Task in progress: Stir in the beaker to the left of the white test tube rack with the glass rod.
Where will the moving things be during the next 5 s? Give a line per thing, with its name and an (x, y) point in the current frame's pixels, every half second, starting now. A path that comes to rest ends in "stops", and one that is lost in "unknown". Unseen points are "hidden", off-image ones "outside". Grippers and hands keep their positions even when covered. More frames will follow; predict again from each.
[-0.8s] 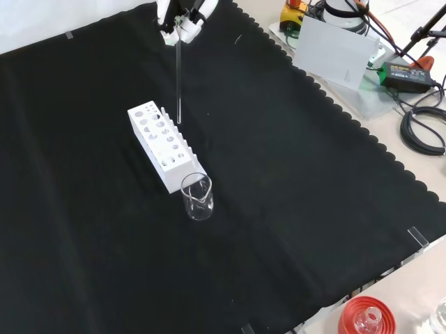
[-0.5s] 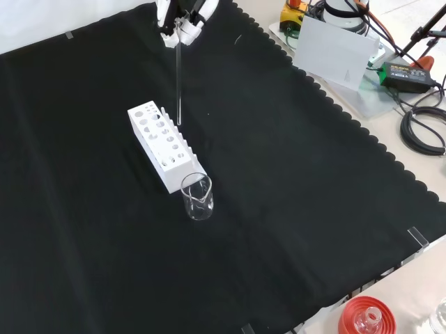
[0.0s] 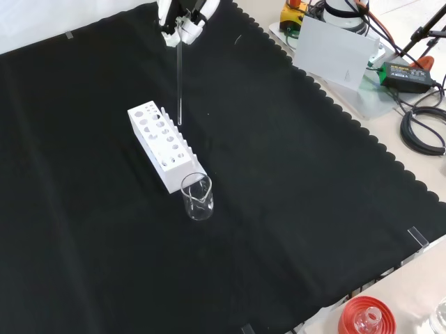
glass rod: (180, 73) (179, 75) (181, 80) (188, 94) (191, 105) (194, 116) (194, 121) (193, 126) (195, 139) (194, 146) (193, 153)
robot's hand: (180, 33) (180, 31) (180, 37) (187, 51) (195, 68) (193, 79) (191, 81) (190, 86) (191, 100) (190, 109) (187, 117)

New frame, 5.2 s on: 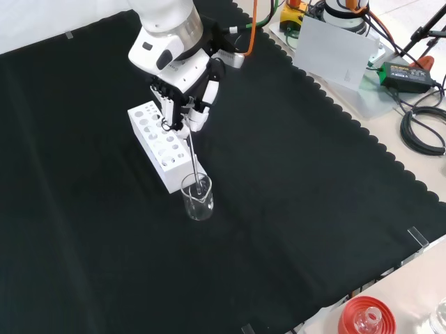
glass rod: (193, 156) (194, 160) (195, 168) (187, 164) (178, 160) (183, 162) (193, 165) (196, 169) (190, 173) (186, 173) (184, 167)
robot's hand: (187, 121) (189, 125) (189, 134) (178, 136) (166, 127) (175, 127) (189, 130) (192, 135) (185, 140) (172, 141) (170, 131)

